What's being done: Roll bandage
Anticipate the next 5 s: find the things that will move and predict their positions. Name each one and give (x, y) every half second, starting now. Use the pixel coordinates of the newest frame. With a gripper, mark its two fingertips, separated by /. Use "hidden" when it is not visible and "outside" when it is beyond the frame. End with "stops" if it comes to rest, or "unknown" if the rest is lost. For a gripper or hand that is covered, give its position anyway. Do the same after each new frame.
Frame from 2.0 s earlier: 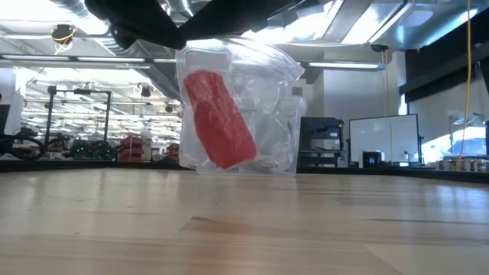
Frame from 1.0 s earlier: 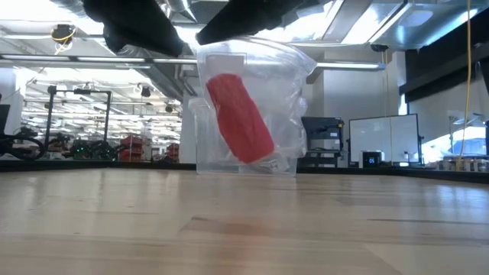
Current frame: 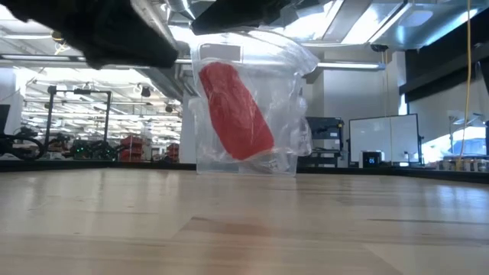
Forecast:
clear zip bag: (255, 95) (253, 95) (251, 93) (249, 90) (253, 103) (268, 103) (263, 94) (250, 86) (240, 82) (237, 81) (236, 83)
red rolled bandage: (236, 112) (232, 113) (231, 111) (231, 107) (227, 118) (251, 121) (247, 111) (234, 101) (222, 96) (219, 97) (218, 96)
robot's left gripper: (174, 63)/(178, 57) (207, 46)/(209, 38) (196, 49)/(199, 43) (211, 37)/(212, 33) (206, 32)/(206, 32) (205, 24)/(205, 23) (216, 58)/(219, 48) (227, 38)/(229, 28) (229, 36)/(229, 35) stops
robot's right gripper: (195, 29)/(195, 30) (195, 28)/(195, 29) (195, 28)/(195, 29) (192, 23)/(192, 25) (200, 34)/(200, 36) (235, 55)/(234, 56) (217, 25)/(217, 27) (212, 19)/(212, 21) (207, 11)/(207, 14) outside/(221, 3) (211, 10)/(211, 17)

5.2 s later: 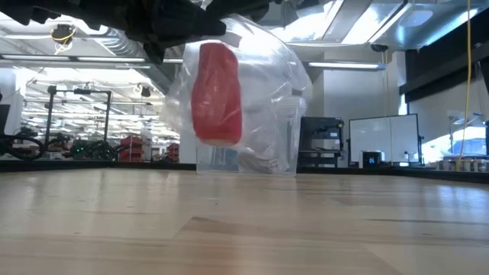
clear zip bag: (235, 84) (222, 99) (209, 115) (207, 116) (205, 118) (202, 120) (205, 123) (211, 125) (218, 125) (219, 124) (196, 118)
red rolled bandage: (217, 95) (217, 123) (218, 150) (214, 151) (210, 153) (206, 155) (206, 156) (211, 156) (220, 156) (224, 155) (205, 153)
robot's left gripper: (226, 30)/(226, 30) (221, 19)/(221, 19) (219, 16)/(219, 16) (218, 20)/(219, 3) (219, 38)/(222, 27) (217, 58)/(220, 47) (221, 62)/(221, 62) (211, 51)/(211, 51) (214, 64)/(214, 63) (218, 80)/(223, 76) (198, 99)/(199, 96)
robot's right gripper: (210, 17)/(210, 19) (231, 41)/(231, 42) (233, 52)/(232, 53) (230, 51)/(229, 53) (226, 69)/(225, 70) (221, 66)/(220, 67) (219, 65)/(219, 67) (240, 88)/(241, 89) (234, 82)/(234, 82) (219, 67)/(220, 68) (195, 47)/(195, 48)

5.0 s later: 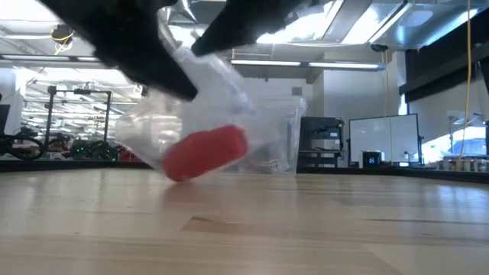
clear zip bag: (196, 118) (188, 119) (180, 120) (174, 121) (175, 120) (174, 118) (176, 118) (177, 117) (179, 116) stops
red rolled bandage: (205, 153) (196, 154) (187, 156) (180, 157) (180, 157) (179, 157) (180, 157) (182, 157) (184, 156) (189, 154) (188, 154)
robot's left gripper: (198, 99)/(199, 96) (195, 94)/(196, 89) (194, 87)/(193, 82) (203, 82)/(204, 75) (208, 79)/(208, 77) (207, 80)/(207, 80) (209, 79)/(209, 79) (210, 77)/(210, 77) (211, 75)/(211, 75) (217, 68)/(217, 68) (216, 70)/(217, 69)
robot's right gripper: (195, 47)/(195, 48) (191, 62)/(192, 64) (188, 54)/(189, 56) (187, 52)/(188, 54) (187, 51)/(188, 54) (211, 28)/(212, 40) (263, 73)/(256, 80) (256, 44)/(250, 58) (238, 48)/(234, 61) (222, 74)/(221, 80) (217, 78)/(218, 78)

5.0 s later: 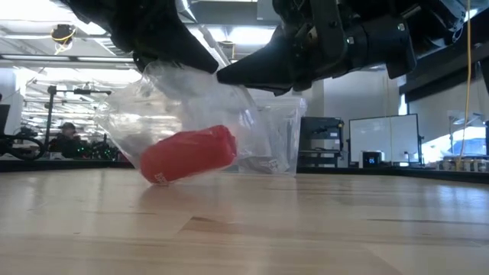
clear zip bag: (183, 115) (186, 116) (192, 119) (192, 119) (192, 119) (188, 118) (184, 118) (181, 120) (125, 131) (117, 151) (118, 161)
red rolled bandage: (188, 154) (188, 155) (189, 155) (190, 156) (190, 156) (187, 156) (184, 155) (176, 157) (109, 161) (96, 165) (96, 168)
robot's left gripper: (216, 70)/(217, 69) (199, 44)/(198, 33) (204, 56)/(205, 48) (203, 49)/(203, 42) (207, 55)/(207, 52) (210, 47)/(210, 47) (211, 46)/(211, 46) (210, 48)/(210, 48) (213, 40)/(213, 40) (198, 65)/(198, 62) (177, 113)/(178, 107)
robot's right gripper: (217, 78)/(218, 78) (219, 83)/(219, 83) (219, 85)/(220, 85) (220, 87)/(220, 87) (220, 87)/(220, 87) (236, 76)/(237, 82) (214, 31)/(216, 42) (211, 51)/(211, 52) (213, 92)/(213, 92) (207, 82)/(207, 82) (246, 157)/(243, 151)

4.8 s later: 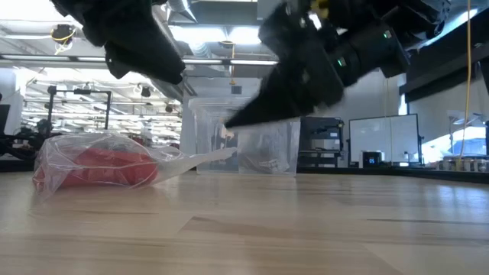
clear zip bag: (118, 161) (118, 161) (96, 160) (87, 155) (89, 140) (94, 125) (95, 126) (97, 126) (105, 124) (121, 116) (126, 114)
red rolled bandage: (96, 168) (96, 168) (87, 168) (82, 166) (92, 163) (103, 161) (105, 162) (107, 162) (113, 161) (125, 157) (130, 156)
robot's left gripper: (182, 83)/(184, 74) (170, 150)/(172, 149) (153, 156)/(151, 156) (158, 129)/(154, 124) (144, 86)/(138, 77) (149, 76)/(146, 72) (159, 69)/(157, 67) (155, 76)/(154, 75) (164, 79)/(164, 79) (172, 40)/(172, 40) (179, 43)/(179, 43)
robot's right gripper: (223, 121)/(223, 122) (225, 173)/(221, 158) (200, 161)/(193, 144) (193, 161)/(185, 142) (166, 147)/(166, 145) (152, 113)/(153, 112) (151, 111)/(152, 111) (151, 110)/(151, 110) (166, 109)/(167, 109) (183, 42)/(183, 49) (177, 49)/(180, 55)

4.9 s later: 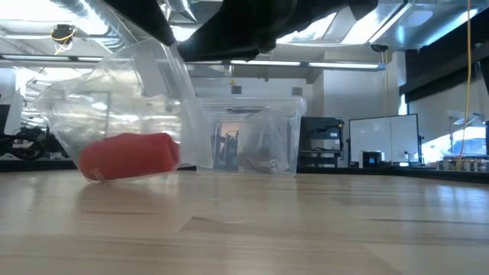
clear zip bag: (125, 114) (128, 113) (127, 114) (137, 129) (143, 133) (142, 133) (143, 134) stops
red rolled bandage: (129, 157) (131, 156) (129, 157) (138, 161) (145, 163) (145, 163) (147, 163) (149, 163) stops
robot's left gripper: (176, 44)/(176, 44) (179, 44)/(179, 44) (179, 43)/(179, 43) (179, 42)/(179, 42) (177, 28)/(177, 27) (180, 80)/(179, 80) (190, 98)/(189, 96) (198, 104)/(197, 104) (194, 103)/(194, 103) (190, 106)/(189, 106) (192, 107)/(192, 107)
robot's right gripper: (179, 50)/(183, 55) (170, 52)/(173, 56) (172, 65)/(173, 66) (188, 105)/(189, 105) (188, 120)/(189, 119) stops

